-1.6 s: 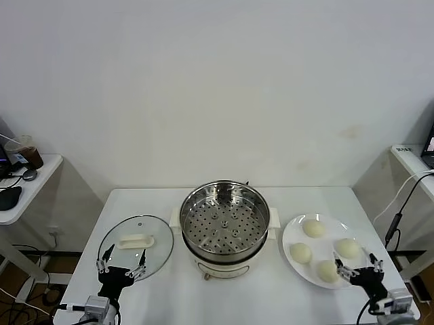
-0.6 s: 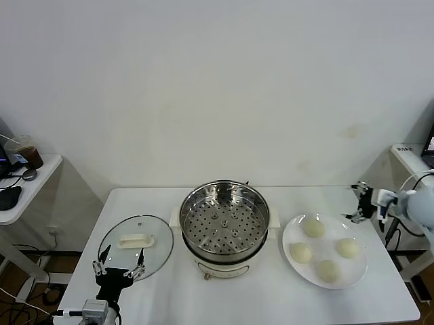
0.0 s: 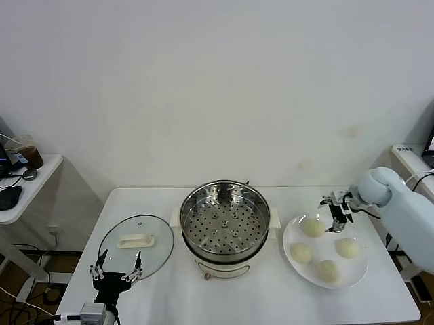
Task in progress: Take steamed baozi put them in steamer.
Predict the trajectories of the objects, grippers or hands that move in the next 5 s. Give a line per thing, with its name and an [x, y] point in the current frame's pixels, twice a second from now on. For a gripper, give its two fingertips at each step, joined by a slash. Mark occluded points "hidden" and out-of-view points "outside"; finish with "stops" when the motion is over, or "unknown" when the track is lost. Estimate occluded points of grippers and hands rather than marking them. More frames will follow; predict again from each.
white baozi: [313, 228] [313, 228] [313, 228] [313, 224] [311, 215] [283, 189] [242, 165] [222, 186] [222, 199] stops
robot's right gripper: [318, 209]/[325, 231] [315, 215]/[323, 236] [313, 217]/[320, 238] [312, 220]/[318, 239] [313, 217]/[316, 228] [285, 178]/[289, 188] [234, 159]/[244, 168] [216, 185]/[228, 189] [216, 197]/[228, 199] [212, 199]/[230, 203] [213, 179]/[236, 190]

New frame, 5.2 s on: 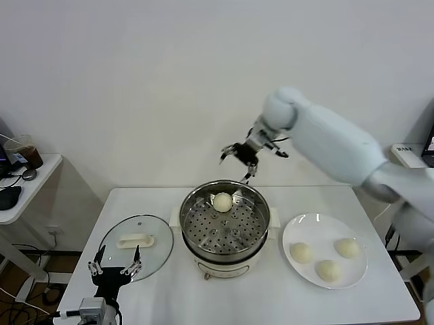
white baozi: [300, 253] [300, 253] [300, 253] [300, 252] [300, 252] [300, 252] [304, 243] [292, 212] [246, 196] [210, 209] [197, 220]
robot's left gripper: [105, 245]/[137, 245] [106, 245]/[138, 245] [105, 250]/[137, 250] [105, 252]/[137, 252] [105, 252]/[137, 252] [106, 253]/[138, 252] [110, 250]/[141, 250] [113, 245]/[144, 245] stops
robot's right gripper: [223, 163]/[242, 181] [292, 173]/[300, 197] [309, 215]/[315, 239] [304, 235]/[311, 258] [299, 241]/[305, 264] [298, 243]/[304, 265] [302, 242]/[306, 256] [298, 205]/[302, 220] [244, 190]/[249, 204] [209, 204]/[213, 218] [196, 217]/[200, 231]

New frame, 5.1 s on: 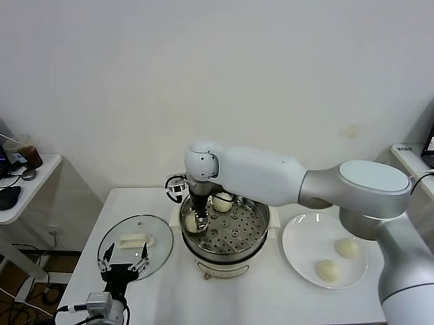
white baozi: [328, 271] [328, 271] [328, 271] [328, 271] [328, 271] [328, 271] [328, 271] [328, 270] [326, 255] [298, 229] [255, 200]
robot's left gripper: [114, 243]/[145, 243] [114, 243]/[145, 242] [112, 244]/[143, 243] [111, 249]/[143, 249] [112, 250]/[143, 250] [112, 252]/[143, 251] [113, 252]/[143, 251] [113, 252]/[144, 251] [114, 249]/[145, 248] [109, 245]/[141, 243] [106, 243]/[138, 241]
robot's right gripper: [195, 217]/[199, 232] [202, 204]/[208, 227] [267, 186]/[276, 210] [326, 233]/[339, 259] [341, 253]/[354, 280] [334, 256]/[345, 282] [324, 257]/[334, 282] [323, 260]/[331, 280] [327, 259]/[330, 267] [304, 212]/[307, 220] [252, 181]/[258, 188]

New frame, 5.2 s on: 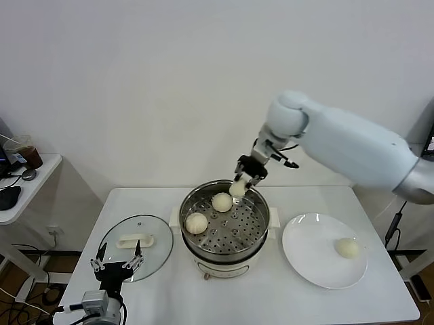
white baozi: [238, 189] [227, 219] [224, 238] [223, 242] stops
white baozi: [348, 248] [348, 248] [348, 248] [348, 248] [348, 248] [348, 248] [348, 248] [348, 248] [348, 248] [348, 248] [325, 227]
robot's left gripper: [106, 243]/[138, 240] [106, 242]/[138, 240] [106, 241]/[138, 239] [106, 240]/[138, 238] [107, 241]/[139, 239] [109, 244]/[141, 242] [109, 251]/[140, 249] [111, 254]/[141, 252] [112, 255]/[142, 253] stops
robot's right gripper: [235, 187]/[243, 192] [222, 219]/[231, 220] [218, 243]/[227, 242] [214, 245]/[233, 243] [220, 219]/[248, 224] [290, 179]/[304, 202] [337, 211]/[347, 235] [348, 231]/[357, 254] [344, 237]/[353, 260] [342, 239]/[351, 261] [345, 244]/[349, 257]

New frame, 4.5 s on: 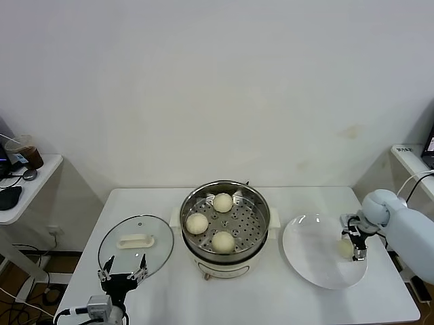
white baozi: [348, 248] [325, 227] [301, 206] [278, 186] [264, 196] [249, 206] [241, 213] [242, 215] stops
robot's left gripper: [113, 256]/[143, 254] [115, 255]/[145, 253] [116, 250]/[146, 250] [110, 245]/[140, 244] [109, 243]/[139, 241] [109, 243]/[140, 241] [109, 243]/[140, 240] [109, 244]/[139, 241] [111, 246]/[141, 243] [108, 240]/[139, 239] [91, 221]/[122, 228]
robot's right gripper: [342, 239]/[351, 261] [345, 244]/[349, 257] [331, 219]/[334, 230] [278, 184]/[281, 196] [248, 194]/[251, 206] [242, 204]/[245, 215] [242, 210]/[245, 222] [243, 201]/[248, 223] [250, 148]/[248, 173] [315, 96]/[291, 111] [349, 174]/[323, 173]

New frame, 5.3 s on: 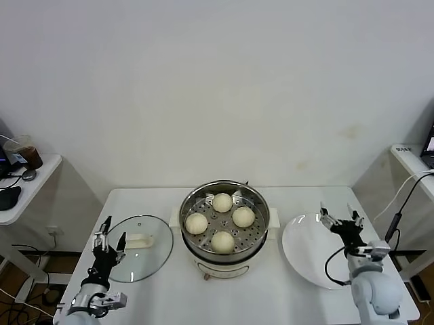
glass lid with cream handle: [136, 248] [136, 248] [136, 248] [136, 248] [136, 248] [136, 248] [135, 247] [129, 243] [118, 234] [116, 225] [144, 217]
robot's left gripper: [109, 216]/[125, 232] [126, 233]/[130, 250] [124, 231]/[128, 247] [124, 227]/[127, 244] [126, 222]/[129, 238] [127, 217]/[130, 232] [127, 220]/[130, 231] [125, 224]/[126, 226] [107, 213]/[108, 214] [95, 202]/[97, 204] [124, 192]/[126, 194]
robot's right gripper: [351, 202]/[325, 199] [355, 219]/[329, 215] [353, 226]/[327, 221] [351, 231]/[326, 225] [352, 235]/[326, 230] [350, 238]/[324, 232] [348, 240]/[323, 234] [345, 240]/[320, 234] [341, 239]/[316, 234] [343, 238]/[318, 233] [347, 239]/[322, 234]

